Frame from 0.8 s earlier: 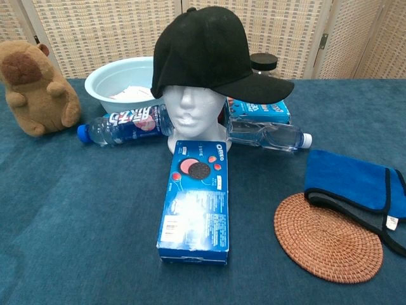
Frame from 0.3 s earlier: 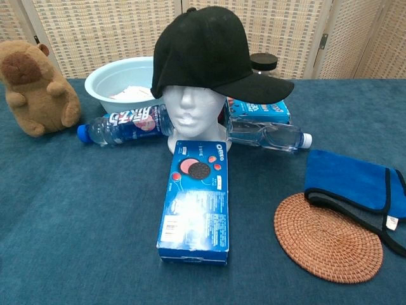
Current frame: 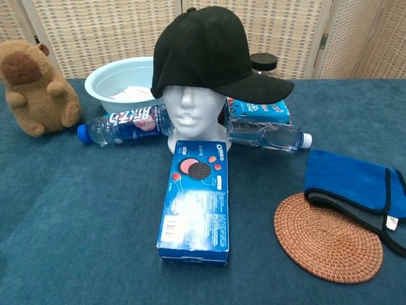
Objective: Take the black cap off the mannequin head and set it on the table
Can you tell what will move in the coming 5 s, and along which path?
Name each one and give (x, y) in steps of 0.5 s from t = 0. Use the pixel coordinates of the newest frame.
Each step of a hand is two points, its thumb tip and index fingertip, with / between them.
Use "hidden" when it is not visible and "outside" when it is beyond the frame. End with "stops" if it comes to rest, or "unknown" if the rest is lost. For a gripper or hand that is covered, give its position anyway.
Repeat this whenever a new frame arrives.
black baseball cap: (213, 56) (213, 56) (213, 56) (212, 55) (211, 53) (207, 50) (204, 45) (204, 38) (208, 23) (222, 5) (259, 5)
five-fingered robot hand: outside (397, 110)/(379, 62) (319, 101)/(310, 67) (300, 94)/(292, 70) (285, 85)/(279, 70) (283, 71)/(280, 56) (281, 50)/(279, 34) (280, 30)/(278, 13) (281, 20)/(279, 2) outside outside

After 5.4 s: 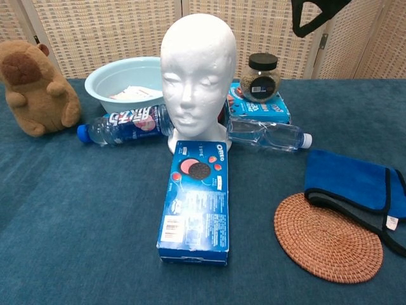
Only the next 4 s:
black baseball cap: (318, 8) (369, 28) (371, 62) (360, 81) (352, 94) (343, 106) (338, 109) stops
five-fingered robot hand: outside outside outside outside (392, 131)/(385, 99) (381, 147)/(369, 93) outside outside outside

